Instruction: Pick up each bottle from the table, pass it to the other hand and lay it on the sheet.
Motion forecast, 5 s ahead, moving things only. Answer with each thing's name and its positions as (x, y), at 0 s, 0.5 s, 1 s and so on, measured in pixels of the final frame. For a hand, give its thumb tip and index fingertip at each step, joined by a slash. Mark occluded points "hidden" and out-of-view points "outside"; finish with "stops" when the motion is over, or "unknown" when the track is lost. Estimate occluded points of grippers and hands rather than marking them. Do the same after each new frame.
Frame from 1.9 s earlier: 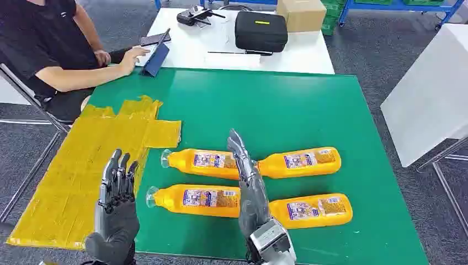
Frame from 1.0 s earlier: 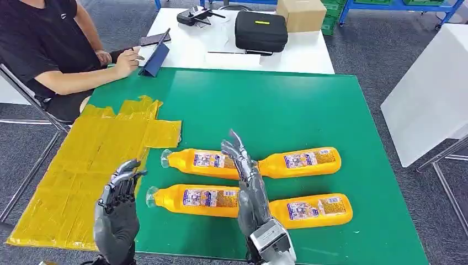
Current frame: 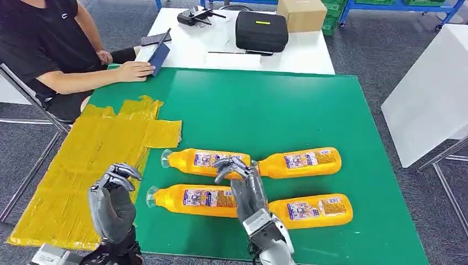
orange juice bottle: (199, 201) (199, 201) (199, 201) (199, 201) (199, 200) (198, 198) (198, 193) (186, 194) (173, 188) (173, 183) (153, 195)
left robot hand: (98, 190)/(137, 173) (88, 218)/(102, 139) (85, 220)/(100, 143) (81, 221)/(96, 146) (76, 222)/(92, 147) (71, 220)/(91, 145) (67, 216)/(88, 145) (61, 210)/(79, 155) (98, 205)/(97, 168) (131, 206)/(115, 168) (149, 209)/(126, 165)
right robot hand: (235, 181)/(216, 179) (197, 204)/(215, 149) (191, 211)/(197, 160) (201, 213)/(201, 165) (210, 215)/(208, 170) (218, 217)/(213, 178) (215, 213)/(213, 179) (204, 218)/(209, 184) (193, 222)/(199, 180) (193, 218)/(199, 176) (184, 226)/(182, 184)
human hand on the left: (145, 63)/(155, 67) (73, 1)/(67, 0) outside outside outside (91, 70)/(102, 75) (137, 30)/(145, 34) (140, 33)/(149, 37) (139, 32)/(149, 35) (142, 32)/(153, 37) (143, 31)/(153, 36)
human hand on the right: (102, 62)/(109, 63) (102, 63)/(109, 64) (122, 53)/(136, 49) (129, 54)/(140, 48) (131, 55)/(141, 49) (132, 52)/(141, 48) (133, 31)/(142, 32) stops

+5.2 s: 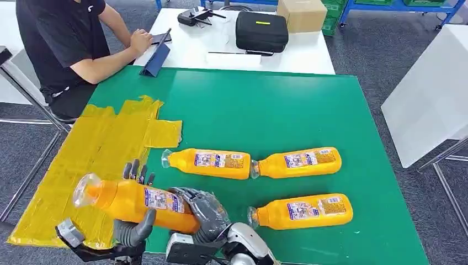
orange juice bottle: (140, 205) (139, 208) (139, 203) (98, 190) (95, 198) (110, 204) (130, 194) (134, 191) (145, 205) (152, 214) (151, 214)
orange juice bottle: (303, 212) (303, 212) (303, 212) (303, 212) (303, 212) (303, 212) (304, 212) (304, 214) (302, 210) (290, 207) (262, 205)
left robot hand: (153, 210)/(129, 163) (165, 216)/(155, 172) (169, 212)/(155, 179) (118, 203)/(97, 173) (105, 215)/(105, 176) (116, 219)/(121, 183) (134, 212)/(142, 165) (139, 210)/(143, 167) (147, 236)/(150, 184) (146, 245)/(151, 189) (132, 230)/(142, 175)
right robot hand: (178, 234)/(170, 190) (175, 236)/(162, 192) (174, 234)/(162, 188) (211, 233)/(210, 182) (247, 232)/(245, 182) (272, 234)/(265, 185) (307, 236)/(301, 187) (318, 233)/(314, 185) (320, 226)/(318, 184) (311, 223)/(310, 185) (285, 226)/(284, 188)
human hand on the left: (143, 31)/(153, 36) (143, 30)/(151, 34) (143, 30)/(151, 34) (143, 30)/(152, 35) (143, 31)/(154, 36) (145, 32)/(158, 38) (151, 38)/(160, 44) (150, 40)/(159, 45) (148, 38)/(157, 43) stops
human hand on the right: (136, 33)/(146, 31) (136, 31)/(145, 30) (136, 31)/(145, 30) (136, 32)/(145, 31) (136, 33)/(145, 31) (137, 35)/(146, 33) (143, 41)/(152, 38) (143, 42)/(152, 40) (141, 41)/(150, 38) (139, 39)/(148, 36) (138, 38)/(147, 35)

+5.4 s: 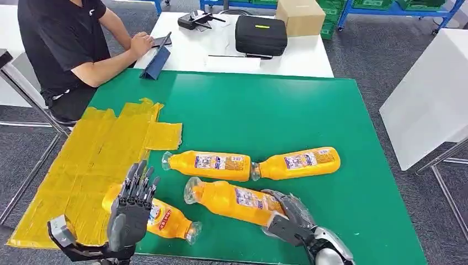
orange juice bottle: (240, 204) (228, 190) (194, 194) (161, 205) (153, 208) (154, 208) (155, 209) (130, 167) (132, 150) (134, 152) (139, 153)
left robot hand: (121, 217)/(135, 164) (141, 217)/(138, 162) (157, 218)/(145, 163) (166, 220)/(148, 164) (172, 222)/(159, 171) (175, 223)/(166, 178) (178, 224)/(165, 182) (135, 192)/(135, 139) (143, 169)/(154, 132) (145, 170)/(156, 138) (149, 169)/(161, 139)
right robot hand: (263, 229)/(263, 191) (251, 219)/(255, 181) (223, 222)/(224, 181) (195, 234)/(192, 191) (185, 238)/(182, 195) (184, 239)/(181, 194) (183, 240)/(179, 192) (196, 223)/(195, 174) (206, 196)/(205, 150) (211, 195)/(208, 149) (210, 190)/(207, 144)
human hand on the left: (145, 34)/(154, 40) (146, 33)/(156, 39) (145, 32)/(155, 37) (142, 31)/(151, 36) (140, 31)/(150, 35) (141, 31)/(150, 35) (141, 31)/(151, 35) (142, 30)/(151, 35) (139, 30)/(148, 34) (117, 22)/(127, 29) (66, 76)/(50, 79)
human hand on the right: (137, 37)/(146, 34) (137, 35)/(147, 33) (137, 34)/(146, 32) (135, 32)/(144, 31) (134, 32)/(143, 31) (134, 32)/(143, 31) (134, 32)/(143, 31) (135, 32)/(144, 30) (132, 32)/(140, 30) (135, 55)/(142, 52) (136, 56)/(143, 52)

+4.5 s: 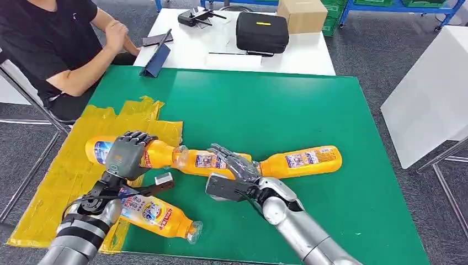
orange juice bottle: (151, 214) (151, 214) (151, 213) (151, 212) (151, 212) (151, 212) (151, 212) (128, 195) (91, 121) (119, 68) (152, 62)
orange juice bottle: (134, 152) (139, 153) (147, 147) (150, 146) (137, 130) (150, 97) (170, 61) stops
orange juice bottle: (209, 164) (209, 163) (209, 162) (209, 162) (210, 163) (209, 163) (208, 162) (198, 142) (196, 127) (163, 146) (132, 169)
left robot hand: (145, 170)/(156, 138) (149, 169)/(161, 139) (158, 168)/(169, 129) (162, 166)/(173, 128) (180, 156)/(180, 111) (146, 139)/(161, 95) (97, 120)/(134, 81) (100, 145)/(122, 102) (117, 164)/(114, 115) (127, 178)/(110, 124) (121, 191)/(104, 133)
right robot hand: (211, 195)/(208, 149) (210, 190)/(207, 144) (215, 189)/(212, 146) (220, 190)/(216, 149) (232, 186)/(232, 150) (232, 186)/(236, 152) (230, 186)/(237, 154) (220, 178)/(229, 141) (217, 170)/(230, 129) (197, 186)/(204, 142) (178, 205)/(177, 158)
human hand on the left: (117, 22)/(127, 29) (66, 76)/(50, 79) (74, 97)/(65, 104) (125, 119)/(108, 137) (118, 110)/(107, 135) (135, 95)/(136, 113) (162, 81)/(176, 88) (118, 132)/(114, 151) (100, 113)/(101, 129) (127, 79)/(140, 91) (127, 41)/(137, 50)

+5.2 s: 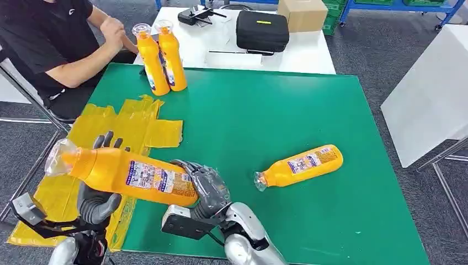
orange juice bottle: (126, 173) (123, 181) (122, 191) (123, 197) (125, 195) (123, 180) (110, 179) (117, 174) (122, 172) (130, 178) (134, 167)
left robot hand: (118, 196)/(100, 136) (118, 205)/(103, 141) (128, 212)/(122, 147) (136, 216)/(137, 156) (142, 210)/(140, 170) (146, 194)/(137, 157) (127, 199)/(128, 159) (133, 190)/(135, 155) (143, 194)/(137, 153) (149, 207)/(143, 158) (157, 205)/(153, 152)
right robot hand: (174, 209)/(172, 162) (170, 214)/(167, 168) (167, 219)/(165, 174) (165, 223)/(164, 178) (168, 222)/(168, 175) (188, 208)/(195, 157) (238, 191)/(248, 142) (298, 181)/(303, 137) (311, 176)/(312, 135) (310, 180)/(306, 142) (309, 181)/(305, 149)
human hand on the left: (113, 19)/(123, 26) (124, 23)/(136, 32) (121, 34)/(129, 43) (115, 47)/(120, 55) (105, 50)/(110, 57) (108, 51)/(113, 58) (111, 52)/(116, 59) (115, 55)/(120, 63) (117, 51)/(123, 60) (115, 109)/(110, 123) (116, 141)/(103, 163)
human hand on the right: (135, 53)/(143, 51) (129, 32)/(137, 32) (132, 42)/(140, 41) (136, 54)/(144, 51) (137, 54)/(144, 51) stops

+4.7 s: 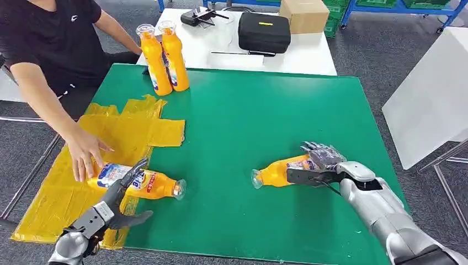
orange juice bottle: (135, 181) (134, 158) (133, 111) (133, 64) stops
orange juice bottle: (298, 170) (296, 165) (248, 158) (199, 151) (174, 171) (149, 190) (137, 204) (135, 207) (139, 204) (130, 197) (117, 190)
left robot hand: (151, 213)/(146, 160) (161, 200)/(157, 146) (162, 204)/(155, 149) (162, 209)/(154, 152) (161, 218)/(150, 156) (161, 228)/(146, 160) (160, 231)/(150, 178) (159, 233)/(150, 185) (163, 226)/(153, 181) (151, 217)/(147, 176) (135, 208)/(138, 172)
right robot hand: (309, 183)/(301, 146) (310, 180)/(307, 151) (259, 180)/(263, 145) (208, 179)/(219, 140) (190, 197)/(196, 157) (172, 214)/(173, 174) (163, 222)/(162, 184) (162, 223)/(160, 185) (165, 225)/(162, 183) (187, 213)/(189, 165) (214, 198)/(222, 143)
human hand on the left: (113, 150)/(101, 167) (118, 135)/(104, 160) (122, 105)/(120, 126) (126, 75)/(135, 91) (126, 54)/(134, 60) (126, 33)/(133, 29) (125, 23)/(131, 16) (123, 22)/(130, 15) (126, 23)/(133, 16) (126, 25)/(134, 19) (125, 26)/(133, 21)
human hand on the right: (140, 54)/(147, 51) (140, 55)/(148, 52) (136, 52)/(144, 51) (132, 50)/(141, 50) (128, 41)/(137, 40) (124, 33)/(133, 30) (122, 28)/(130, 25) stops

